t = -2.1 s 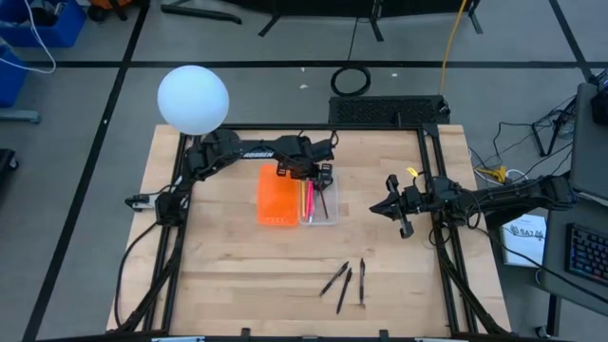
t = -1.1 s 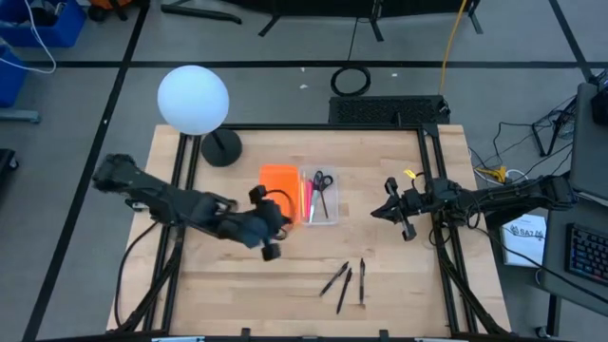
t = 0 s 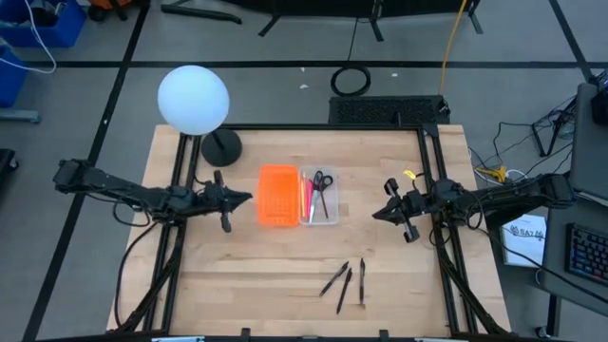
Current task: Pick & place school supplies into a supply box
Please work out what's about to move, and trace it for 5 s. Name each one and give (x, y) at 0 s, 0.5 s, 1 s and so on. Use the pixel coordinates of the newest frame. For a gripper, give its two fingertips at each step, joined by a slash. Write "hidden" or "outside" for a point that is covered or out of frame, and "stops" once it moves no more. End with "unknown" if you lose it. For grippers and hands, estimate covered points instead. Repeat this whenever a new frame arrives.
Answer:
robot's left gripper: (252, 195)/(252, 195) (250, 193)/(251, 195) (247, 185)/(248, 187) stops
robot's right gripper: (373, 216)/(373, 216) (355, 192)/(355, 192) (325, 181)/(326, 178) (314, 189)/(319, 185) (317, 197)/(323, 193) (320, 197)/(326, 193) (315, 198)/(321, 194) (321, 205)/(327, 202) (310, 204)/(315, 202) (314, 205)/(319, 202) (337, 206)/(343, 203)

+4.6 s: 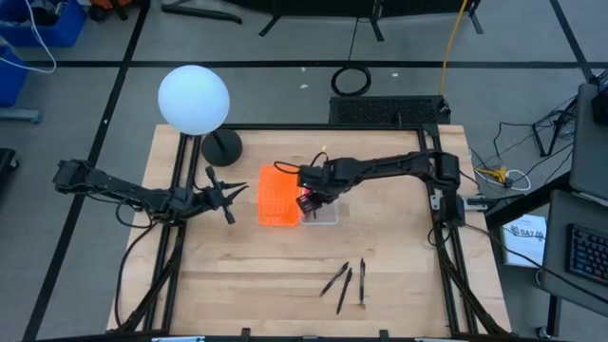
black and grey pen: (362, 281) (362, 281) hidden hidden hidden hidden hidden (355, 261) (338, 218) (323, 188) (321, 189)
robot's right gripper: (314, 203)/(319, 200) (347, 214)/(353, 212) (352, 276)/(358, 275) (356, 295)/(361, 295) (363, 285)/(369, 285) (360, 286)/(366, 286) (373, 283)/(374, 283) (363, 268)/(364, 268) (327, 219)/(328, 219) (314, 188)/(315, 188) (315, 192)/(316, 192)

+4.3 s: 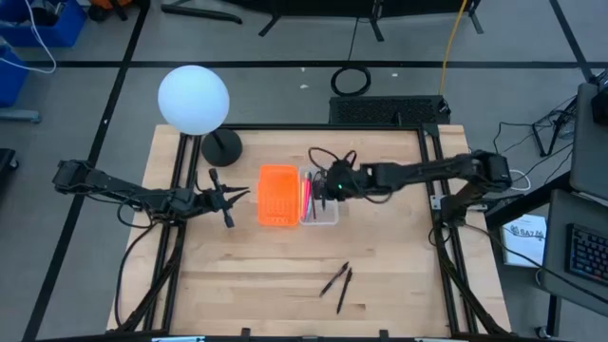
robot's left gripper: (249, 188)/(250, 190) (249, 188)/(250, 190) (249, 188)/(250, 190) (249, 188)/(250, 190) (249, 188)/(250, 191) (249, 189)/(250, 191) (249, 187)/(250, 189) (249, 187)/(250, 189) (250, 191)/(250, 193) (269, 206)/(269, 206) (316, 253)/(316, 253)
robot's right gripper: (321, 193)/(321, 193) (314, 195)/(315, 195) (316, 194)/(317, 194) (315, 196)/(318, 196) (313, 194)/(317, 194) (323, 173)/(325, 171) (335, 176)/(335, 175) (358, 177)/(358, 177) (367, 195)/(367, 195) (367, 200)/(367, 200) (368, 205)/(368, 205)

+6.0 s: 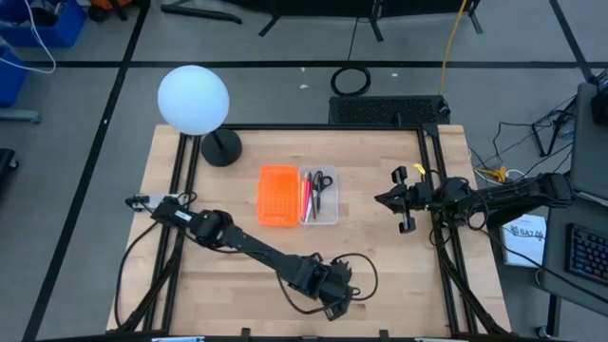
dark grey pen: (334, 278) hidden hidden hidden hidden hidden hidden hidden (313, 199) stops
robot's left gripper: (334, 283)/(337, 291) (327, 275)/(332, 286) (318, 266)/(321, 273) (322, 269)/(323, 271) (333, 248)/(334, 250) (306, 207)/(308, 208) (319, 192)/(321, 193) (311, 204)/(312, 204) (309, 201)/(312, 202) (311, 192)/(318, 196) (272, 187)/(274, 190)

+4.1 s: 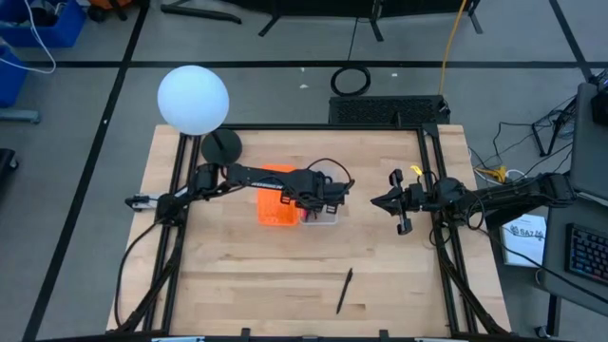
robot's left gripper: (308, 203)/(313, 204) (314, 186)/(320, 191) (264, 184)/(264, 185) (272, 209)/(272, 210) (245, 203)/(245, 203) (245, 197)/(245, 198) (245, 196)/(245, 197) (244, 194)/(244, 194) stops
robot's right gripper: (371, 202)/(371, 202) (370, 203)/(370, 203) (370, 204)/(370, 204) (373, 200)/(373, 200) (376, 198)/(376, 198) (365, 190)/(365, 190) (346, 237)/(346, 237) (315, 306)/(315, 306) (318, 292)/(318, 292) (332, 295)/(332, 295) (339, 299)/(341, 299)

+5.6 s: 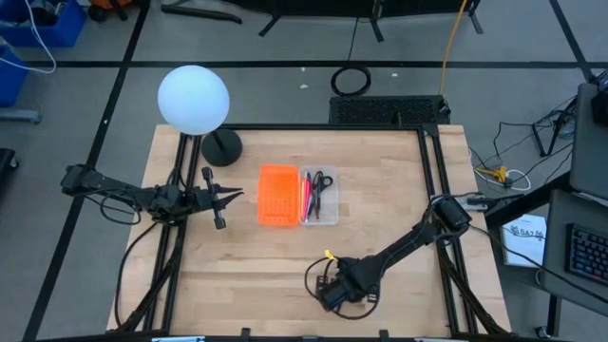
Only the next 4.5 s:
black pen: (344, 291) (345, 292) (344, 277) (343, 262) (326, 198) (322, 191) stops
robot's right gripper: (339, 295)/(346, 296) (356, 297)/(361, 297) (357, 295)/(358, 295) (341, 265)/(342, 265) (322, 199)/(323, 199) (321, 197)/(322, 197) (321, 201)/(324, 201) (322, 191)/(327, 190) (316, 196)/(316, 196) (348, 187)/(348, 187)

